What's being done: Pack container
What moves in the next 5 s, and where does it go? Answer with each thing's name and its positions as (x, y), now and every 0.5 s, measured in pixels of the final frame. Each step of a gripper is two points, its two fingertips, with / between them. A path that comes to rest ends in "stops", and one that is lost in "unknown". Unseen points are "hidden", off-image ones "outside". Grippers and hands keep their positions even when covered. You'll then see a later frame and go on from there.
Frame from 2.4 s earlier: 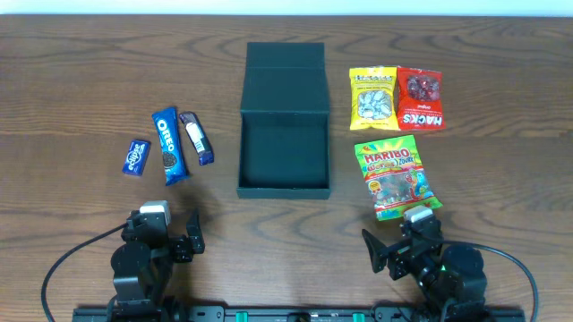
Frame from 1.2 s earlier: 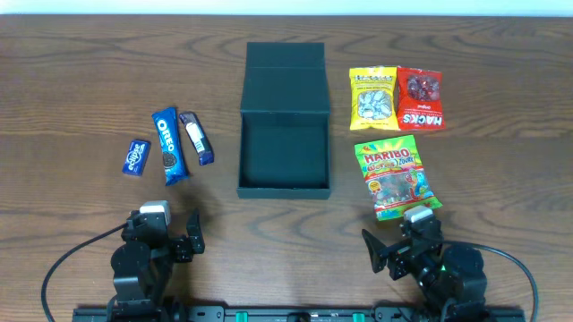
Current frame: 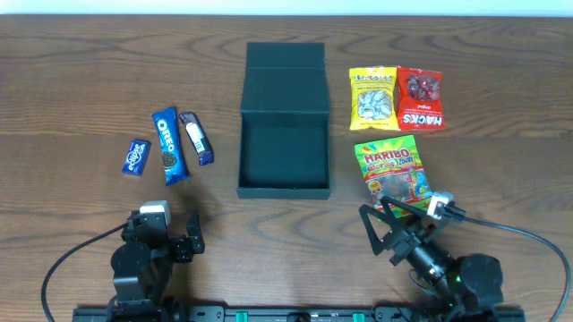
green Haribo candy bag: (396, 177) (396, 177) (396, 177) (396, 177) (396, 167) (358, 161) (330, 150) (312, 148) (305, 151) (302, 152) (299, 153)
right gripper: (362, 207)/(385, 199) (364, 195)/(396, 188) (366, 184)/(408, 177) (372, 174)/(414, 168) (379, 165)/(403, 163) (348, 150)/(369, 150) (318, 140)/(338, 140) (298, 139)/(317, 140) (294, 142)/(313, 143) (297, 145)/(316, 143) (300, 147)/(318, 143)

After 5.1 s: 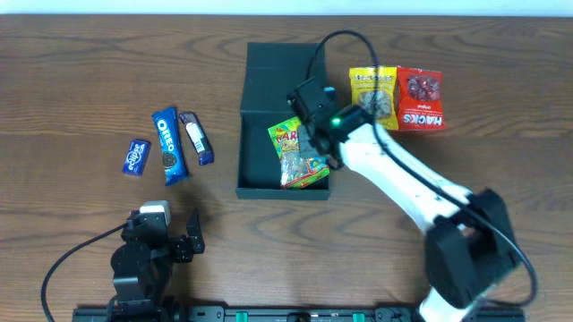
blue Oreo pack: (169, 146) (169, 146) (169, 146) (169, 146) (169, 146) (169, 146) (169, 146) (169, 146) (170, 146) (171, 145) (178, 111)
left gripper: (134, 213)/(196, 209) (134, 213)/(196, 209) (134, 213)/(196, 209) (143, 209)/(209, 207) (136, 187)/(198, 185) (134, 136)/(188, 129) (141, 132)/(186, 124) (150, 140)/(186, 134) (157, 145)/(184, 141) (162, 144)/(182, 141) (169, 110)/(190, 107)
right gripper: (301, 148)/(319, 143) (293, 167)/(315, 162) (286, 138)/(315, 134) (288, 140)/(319, 132) (309, 103)/(340, 98) (361, 59)/(392, 57) (374, 51)/(405, 50) (376, 51)/(406, 50) (377, 52)/(407, 50) (377, 52)/(407, 50) (401, 42)/(431, 46)

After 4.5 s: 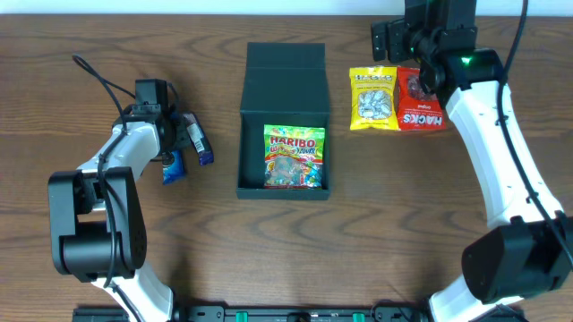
blue Oreo pack: (171, 145) (178, 111) (201, 119) (228, 137) (255, 155) stops
red Hacks candy bag: (420, 98) (420, 98) (420, 98) (420, 98) (420, 98) (420, 98) (420, 98) (423, 89) (427, 79) (431, 69) (338, 95)
left gripper: (162, 144)/(182, 141) (169, 110)/(190, 107) (192, 112)/(213, 111) (218, 124)/(240, 125) (245, 136)/(267, 139) (184, 115)/(215, 116) (184, 115)/(216, 117) (184, 111)/(216, 112) (184, 106)/(217, 107) (184, 101)/(218, 102) (111, 75)/(147, 67)
right gripper: (377, 52)/(407, 50) (401, 42)/(431, 46) (406, 41)/(436, 45) (407, 41)/(437, 45) (408, 41)/(439, 46) (397, 51)/(432, 55) (397, 79)/(433, 84) (405, 72)/(435, 78) (412, 66)/(436, 71) (419, 59)/(438, 64) (326, 93)/(339, 86)

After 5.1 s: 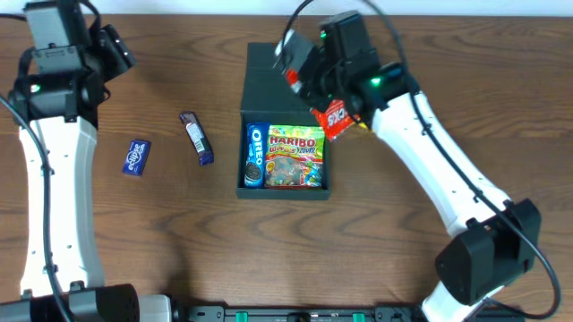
red Hacks candy bag: (320, 100) (300, 132) (293, 141) stops
right gripper: (308, 100)/(320, 90) (288, 133)/(298, 123) (284, 140)/(294, 130) (286, 140)/(295, 130) (295, 149)/(303, 135) (286, 146)/(297, 132) (286, 160)/(296, 148) (285, 133)/(295, 121) (362, 72)/(393, 76) (355, 88)/(388, 98) (356, 95)/(381, 102)

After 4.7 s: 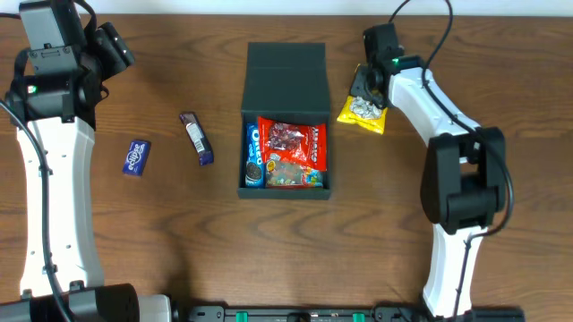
yellow Hacks candy bag: (370, 98) (371, 95) (372, 99) (342, 120) (311, 141) (293, 159) (292, 169) stops
right gripper: (353, 93)/(384, 103) (359, 96)/(378, 102) (361, 101)/(379, 103) (338, 123)/(351, 118) (316, 145)/(324, 134) (303, 163)/(308, 149) (302, 172)/(307, 158) (300, 172)/(305, 157) (297, 163)/(305, 146) (293, 160)/(302, 145) (286, 172)/(295, 159)

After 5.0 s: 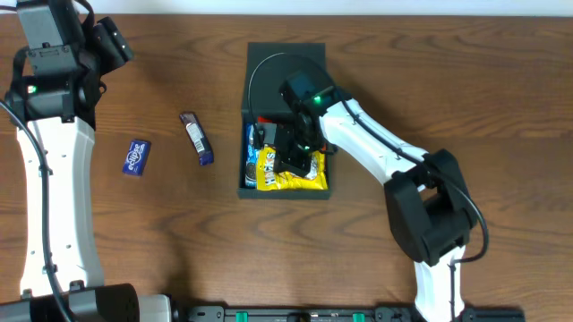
dark purple chocolate bar: (196, 138) (196, 138) (196, 138) (196, 138) (196, 138) (196, 138) (194, 141) (198, 141) (227, 125) (251, 154) (250, 152)
left gripper: (96, 66)/(132, 55) (96, 67)/(132, 56) (122, 93)/(155, 84) (147, 115)/(184, 104) (169, 135)/(208, 121) (175, 144)/(206, 132) (184, 142)/(201, 136) (190, 140)/(205, 136) (220, 125)/(236, 125) (244, 147)/(259, 148) (165, 125)/(190, 123)
right gripper: (286, 172)/(295, 159) (285, 169)/(294, 157) (302, 98)/(327, 111) (307, 76)/(334, 97) (308, 68)/(336, 91) (308, 68)/(336, 91) (309, 68)/(336, 91) (316, 65)/(342, 89) (336, 56)/(361, 81) stops

